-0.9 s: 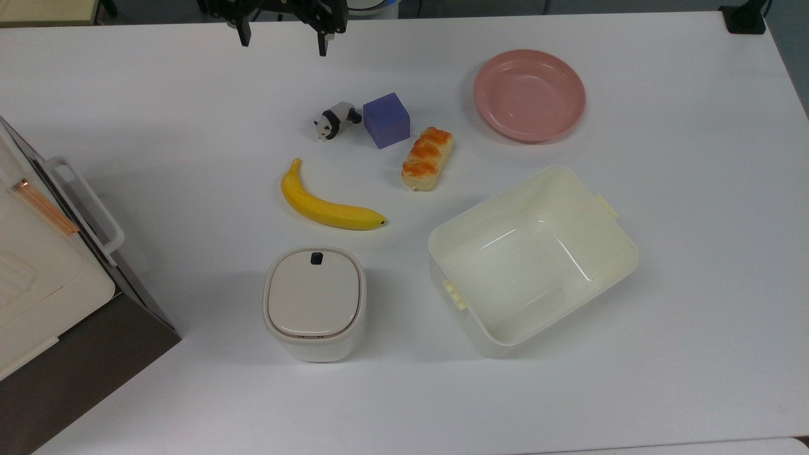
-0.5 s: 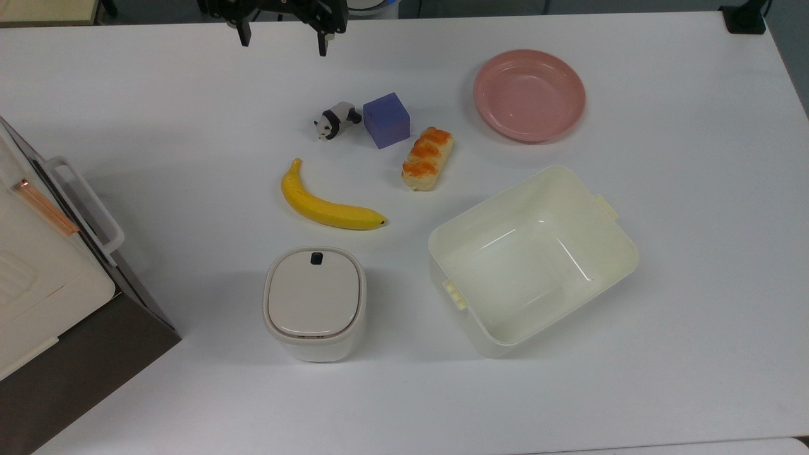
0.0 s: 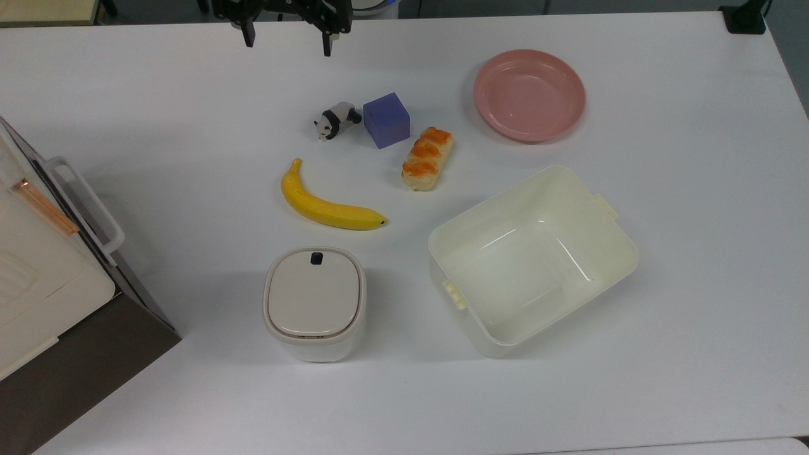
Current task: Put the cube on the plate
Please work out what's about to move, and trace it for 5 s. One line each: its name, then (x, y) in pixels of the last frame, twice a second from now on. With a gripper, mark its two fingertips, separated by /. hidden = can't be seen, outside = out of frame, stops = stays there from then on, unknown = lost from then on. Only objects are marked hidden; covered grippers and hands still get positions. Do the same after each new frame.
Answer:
purple cube: (387, 120) (387, 120) (387, 120) (387, 120) (387, 120) (387, 120) (387, 120) (387, 120) (387, 121) (386, 111) (435, 88)
gripper: (255, 42)/(324, 51) (260, 43)/(330, 51) (266, 44)/(336, 51) (291, 47)/(361, 49) (335, 59)/(401, 55) (357, 77)/(416, 65) (367, 92)/(418, 72) (375, 111)/(419, 87) (368, 126)/(410, 103) (374, 119)/(399, 105) (415, 92)/(440, 78)

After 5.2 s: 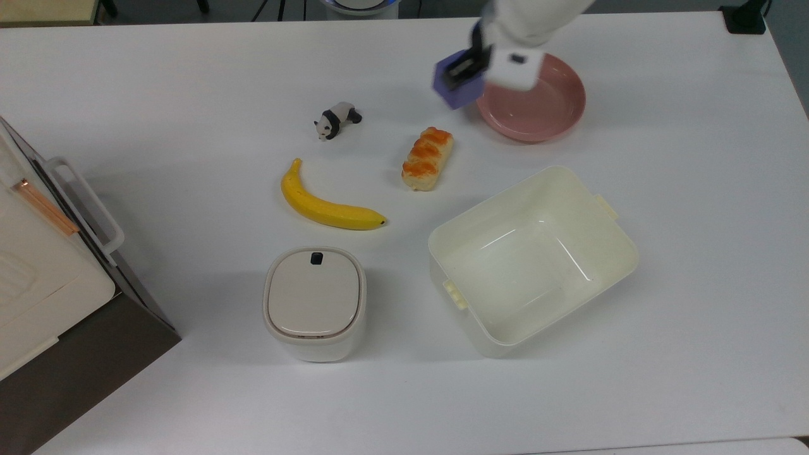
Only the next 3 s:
purple cube: (459, 80) (513, 71) (531, 104) stops
gripper: (446, 84)/(469, 70) (508, 75)/(527, 59) (525, 93)/(554, 72) (509, 106)/(553, 88) (375, 107)/(440, 109) (269, 54)/(339, 65) (262, 28)/(332, 38)

